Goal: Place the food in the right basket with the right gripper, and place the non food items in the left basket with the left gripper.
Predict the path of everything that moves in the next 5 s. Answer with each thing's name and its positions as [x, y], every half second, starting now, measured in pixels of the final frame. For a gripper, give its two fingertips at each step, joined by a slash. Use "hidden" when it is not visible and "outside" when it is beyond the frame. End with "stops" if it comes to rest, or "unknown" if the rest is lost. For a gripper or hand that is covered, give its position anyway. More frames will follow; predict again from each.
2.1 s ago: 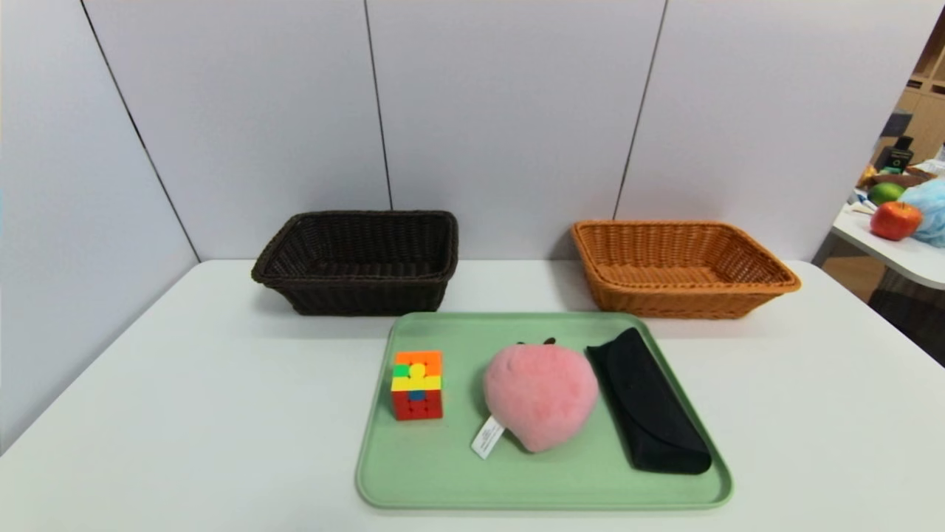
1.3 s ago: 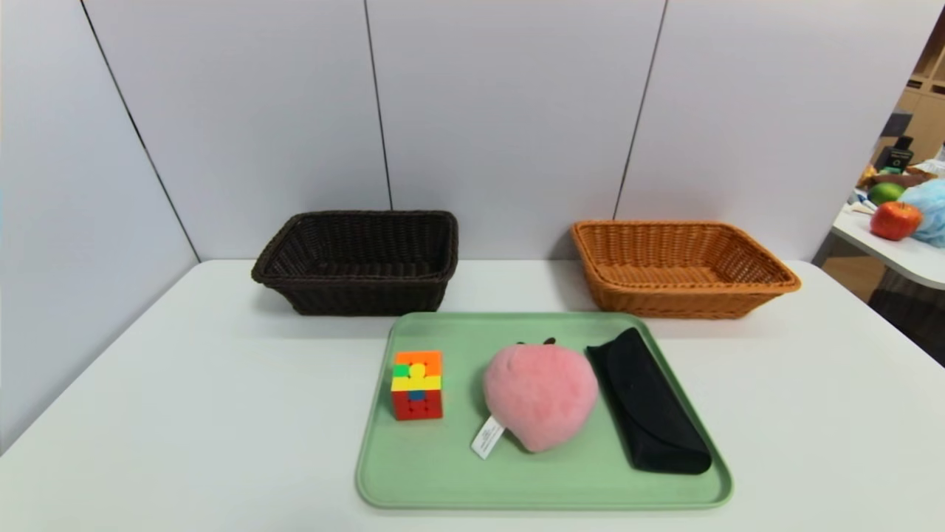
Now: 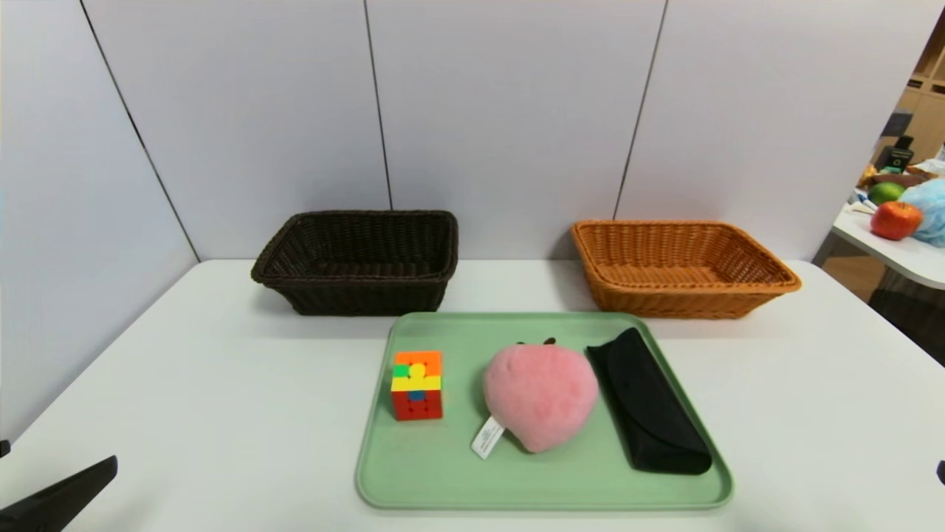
robot's left gripper: [1, 449]/[110, 455] [81, 384]/[170, 391] [167, 352]/[246, 355] [243, 350]/[323, 346] [311, 349]/[394, 337] [352, 355]/[432, 343] [368, 360]/[447, 354] [373, 371]/[451, 367] [378, 376]/[455, 372] [384, 377]/[460, 375] [390, 382]/[465, 381]
robot's right gripper: [941, 454]/outside [875, 407]/outside [813, 391]/[894, 382] [768, 373]/[843, 363] [760, 369]/[834, 359] [757, 367]/[831, 357] [759, 368]/[833, 358] [760, 371]/[834, 361] [763, 377]/[837, 366] stops

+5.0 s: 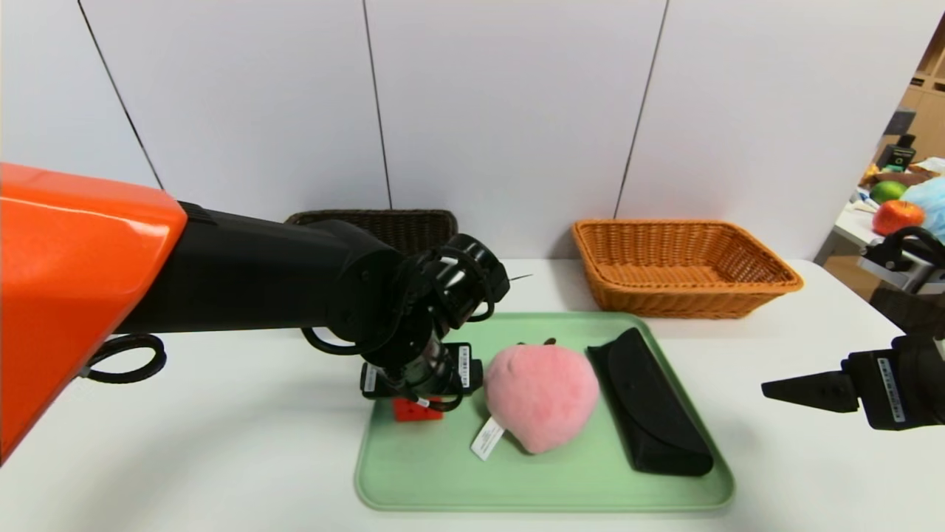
multicolored puzzle cube: [416, 386] [416, 386] [416, 386] [424, 385] [414, 342] [398, 303] [381, 282] [364, 260] [369, 258] stops
robot's left gripper: [390, 382]/[465, 381] [390, 385]/[465, 383] [391, 385]/[464, 382] [406, 384]/[448, 382] [392, 350]/[437, 348] [361, 248]/[407, 245] [329, 202]/[371, 202] [341, 235]/[375, 234] [353, 259]/[384, 258] stops
robot's right gripper: [764, 378]/[839, 369] [765, 380]/[840, 370] [766, 379]/[841, 370] [768, 379]/[843, 369] [772, 382]/[847, 373] [775, 386]/[851, 377] [774, 387]/[850, 377] [773, 394]/[848, 386] [771, 399]/[847, 391] stops

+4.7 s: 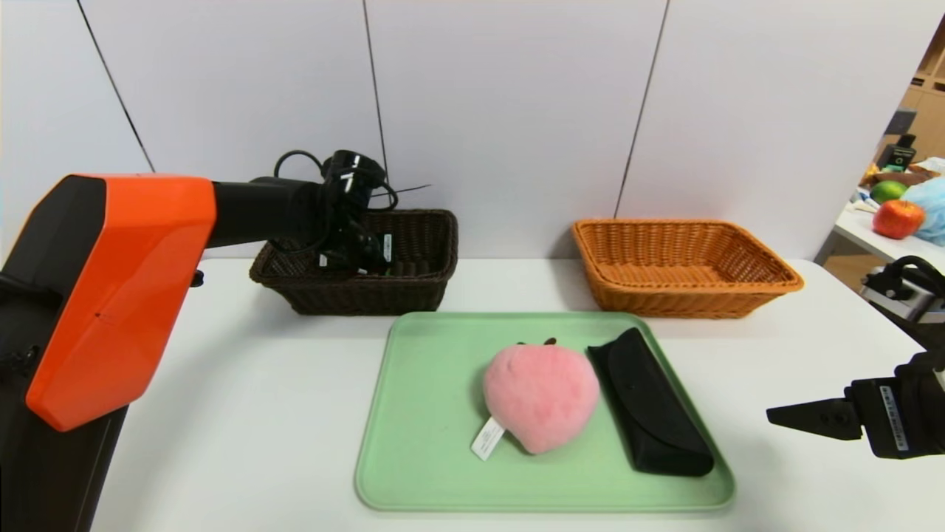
robot's left gripper: [355, 261]/[386, 260] [350, 259]/[390, 257] [336, 235]/[389, 231] [305, 226]/[378, 219] [290, 324]/[385, 327] [261, 384]/[361, 397] [261, 398]/[361, 421] stops
robot's right gripper: [769, 404]/[845, 396] [769, 405]/[845, 397] [769, 402]/[845, 395] [773, 397]/[849, 389] [780, 398]/[856, 390] [750, 398]/[819, 379] [646, 369]/[706, 338] [556, 353]/[618, 323] [517, 379]/[579, 344] [507, 407]/[567, 368] [519, 397]/[553, 376]

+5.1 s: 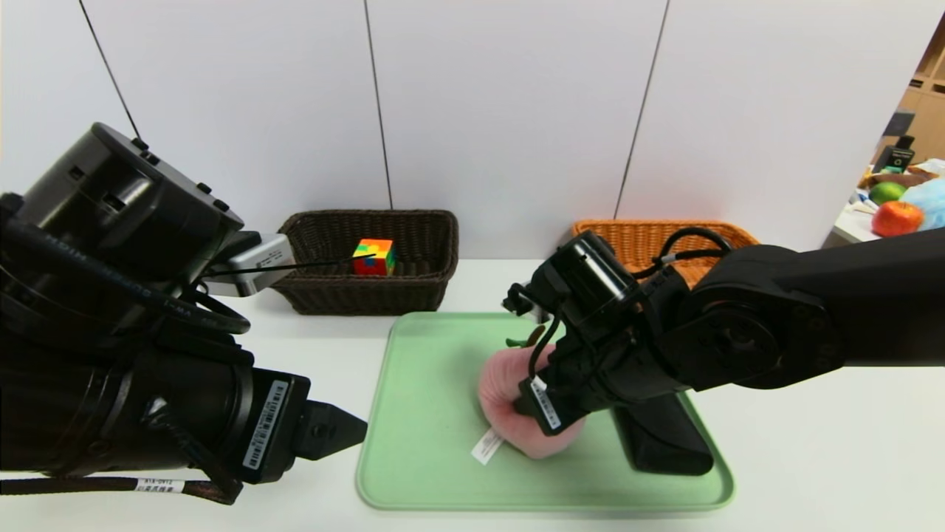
pink plush peach: [533, 399] [550, 329] [615, 243] [675, 204] [691, 223] [691, 249] [682, 248] [682, 240] [683, 249] [686, 258] [704, 266]
robot's right gripper: [521, 395]/[551, 375] [534, 331]/[562, 319] [600, 221]/[629, 220] [670, 195]/[699, 199] [685, 217]/[714, 221] [678, 243]/[705, 247] [664, 240]/[707, 246] [659, 230]/[713, 238] [658, 230]/[715, 238] [661, 231]/[722, 236] [676, 207]/[742, 211]

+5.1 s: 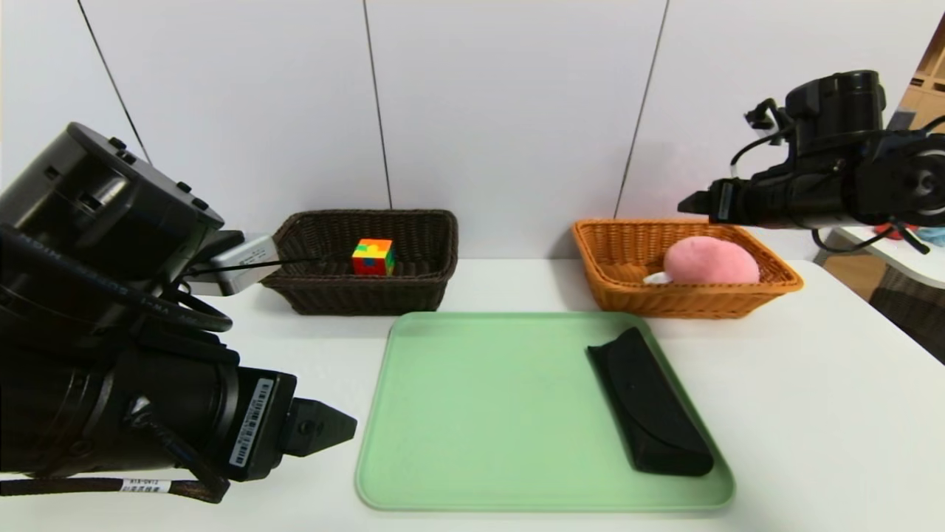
robot's left gripper: [247, 400]/[347, 418] [256, 384]/[355, 400] [349, 365]/[447, 390] [476, 361]/[582, 393] [532, 372]/[632, 395] [564, 372]/[655, 383] [579, 354]/[665, 366] [595, 357]/[679, 376] [593, 366]/[673, 387] [593, 371]/[672, 394] [608, 378]/[653, 391]
robot's right gripper: [685, 202]/[753, 206] [744, 220]/[829, 224] [817, 323]/[916, 323] [859, 365]/outside [863, 370]/outside [860, 383]/outside [855, 396]/outside [854, 407]/outside [854, 414]/outside stops

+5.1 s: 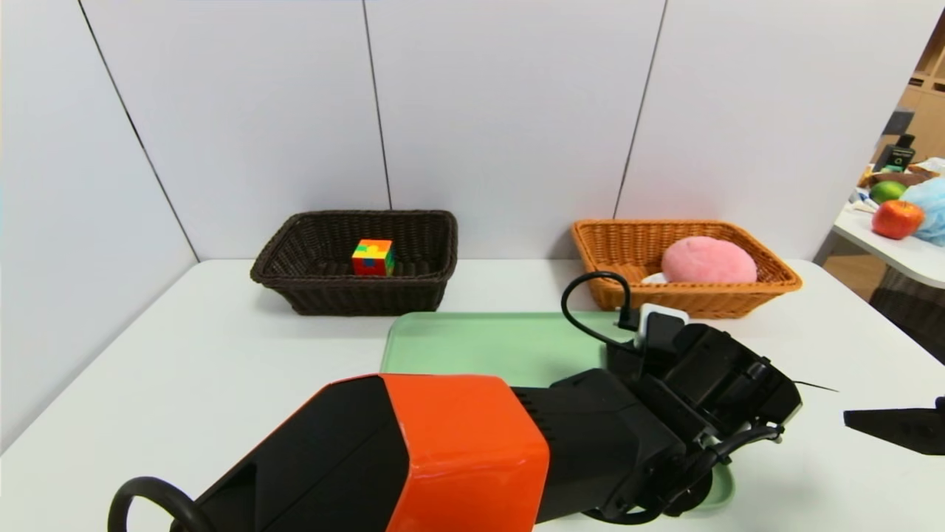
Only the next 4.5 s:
black glasses case: [654, 405] [657, 399] [625, 384] [570, 349] [484, 283] [429, 233] [363, 209] [338, 210] [340, 218] [342, 221]
robot's left gripper: [611, 379]/[651, 391] [615, 376]/[646, 385] [601, 354]/[620, 359] [573, 312]/[575, 312] [490, 239]/[492, 239] [429, 183]/[431, 183] [348, 164]/[350, 164] [326, 171]/[327, 171] [332, 186]/[334, 186] [327, 188]/[329, 188]
robot's right gripper: [848, 406]/outside [846, 402]/outside [846, 405]/outside [846, 404]/outside [838, 398]/[935, 401] [834, 400]/[929, 402] stops

